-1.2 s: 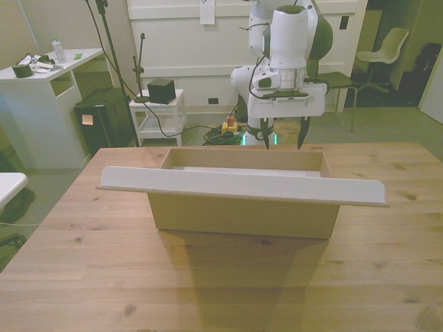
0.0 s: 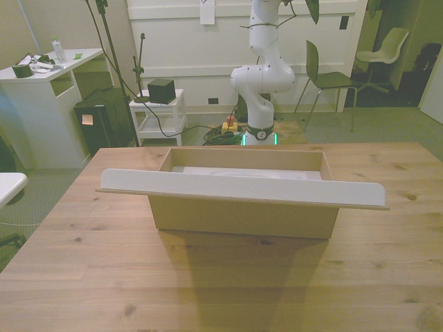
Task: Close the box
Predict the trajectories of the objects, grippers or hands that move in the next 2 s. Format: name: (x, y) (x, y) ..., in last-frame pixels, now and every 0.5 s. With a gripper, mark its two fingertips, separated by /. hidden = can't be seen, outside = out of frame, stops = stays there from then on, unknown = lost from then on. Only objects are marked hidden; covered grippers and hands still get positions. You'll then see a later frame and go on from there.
white robot gripper with black fingers: (316, 24)/(372, 19) (258, 44)/(318, 36) (201, 88)/(263, 84) (173, 159)/(235, 164) (169, 203)/(230, 212)

